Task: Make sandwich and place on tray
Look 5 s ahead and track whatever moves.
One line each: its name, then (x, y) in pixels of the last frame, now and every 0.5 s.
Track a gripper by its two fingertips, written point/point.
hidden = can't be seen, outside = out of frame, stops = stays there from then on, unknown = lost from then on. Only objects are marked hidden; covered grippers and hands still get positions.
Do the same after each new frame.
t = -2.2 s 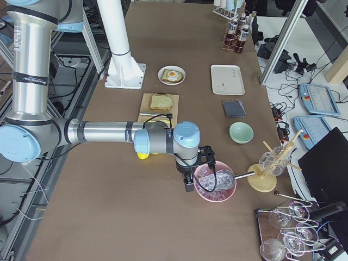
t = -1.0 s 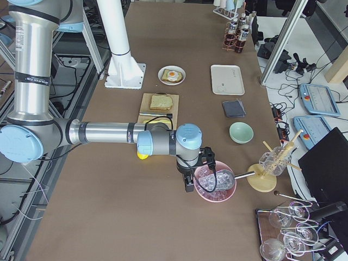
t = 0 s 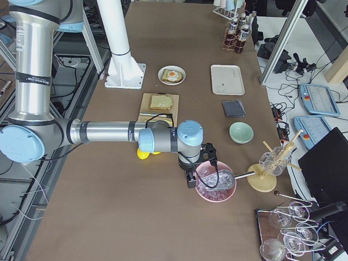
robot's right gripper: (185, 166)/(190, 184) (185, 165)/(190, 183) (185, 165)/(190, 183) (184, 166)/(189, 184) (182, 162)/(187, 181) (180, 160)/(184, 179) (181, 140)/(182, 157) (180, 125)/(180, 140) (173, 109)/(172, 122) (166, 98)/(165, 110) (160, 98)/(160, 108)

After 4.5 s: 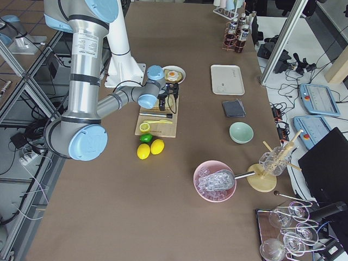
plain bread slice: (162, 102) (162, 102) (162, 102) (162, 102) (162, 102) (164, 98) (167, 92) (170, 87) (173, 80) (175, 75) (174, 74)
robot's right gripper: (165, 98)/(164, 110) (160, 98)/(159, 108) (158, 100)/(157, 107) (156, 102)/(156, 109) (155, 104)/(155, 109) (157, 104)/(157, 105) (160, 95)/(160, 96) (164, 85)/(164, 85) (169, 78)/(169, 78) (169, 72)/(169, 73) (165, 72)/(165, 72)

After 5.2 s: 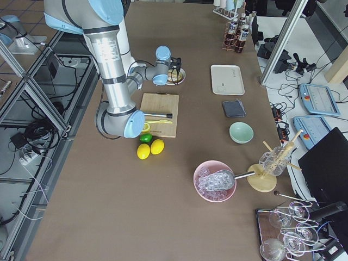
robot's left gripper: outside outside outside outside outside outside (191, 6)/(191, 9) (188, 26)/(188, 30) (182, 42)/(181, 46) (177, 55)/(176, 58) (173, 61)/(172, 64)
robot's right gripper: (166, 72)/(166, 73) (167, 73)/(167, 73) (167, 73)/(167, 73) (167, 72)/(167, 73) (167, 70)/(167, 76) (172, 69)/(171, 81) (182, 79)/(181, 92) (185, 94)/(186, 107) (186, 111)/(188, 125) (185, 116)/(187, 130) (184, 118)/(186, 133)

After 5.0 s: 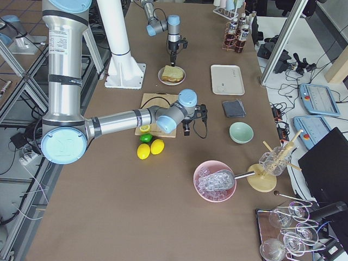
plain bread slice: (172, 73) (172, 73) (172, 73) (172, 73) (178, 71) (191, 68) (204, 70) (218, 72) (229, 73) stops
white plate: (172, 76) (172, 76) (172, 76) (171, 76) (177, 74) (190, 70) (203, 72) (216, 74) (227, 76) stops
bread slice with fried egg: (172, 76) (172, 76) (172, 76) (171, 76) (177, 75) (191, 71) (204, 73) (217, 74) (228, 76) stops
robot's left gripper: (174, 61)/(173, 64) (172, 63)/(171, 65) (172, 64)/(171, 65) (171, 64)/(171, 64) (173, 63)/(173, 63) (184, 59)/(184, 59) (204, 60)/(204, 60) (216, 63)/(216, 63) (221, 65)/(221, 65) (222, 66)/(223, 66) (222, 66)/(223, 67)

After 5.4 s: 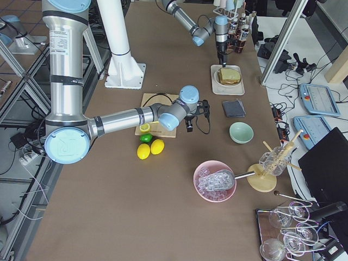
robot's left gripper: (221, 63)/(224, 66) (214, 52)/(217, 56) (205, 35)/(205, 39) (199, 15)/(197, 20) (196, 4)/(193, 9) outside/(188, 1) outside outside outside outside outside
robot's right gripper: (186, 114)/(188, 128) (187, 119)/(188, 134) (188, 136)/(191, 150) (190, 162)/(194, 179) (186, 177)/(190, 196) (184, 182)/(188, 201) (193, 177)/(196, 196) (196, 172)/(200, 191) (196, 164)/(200, 182) stops

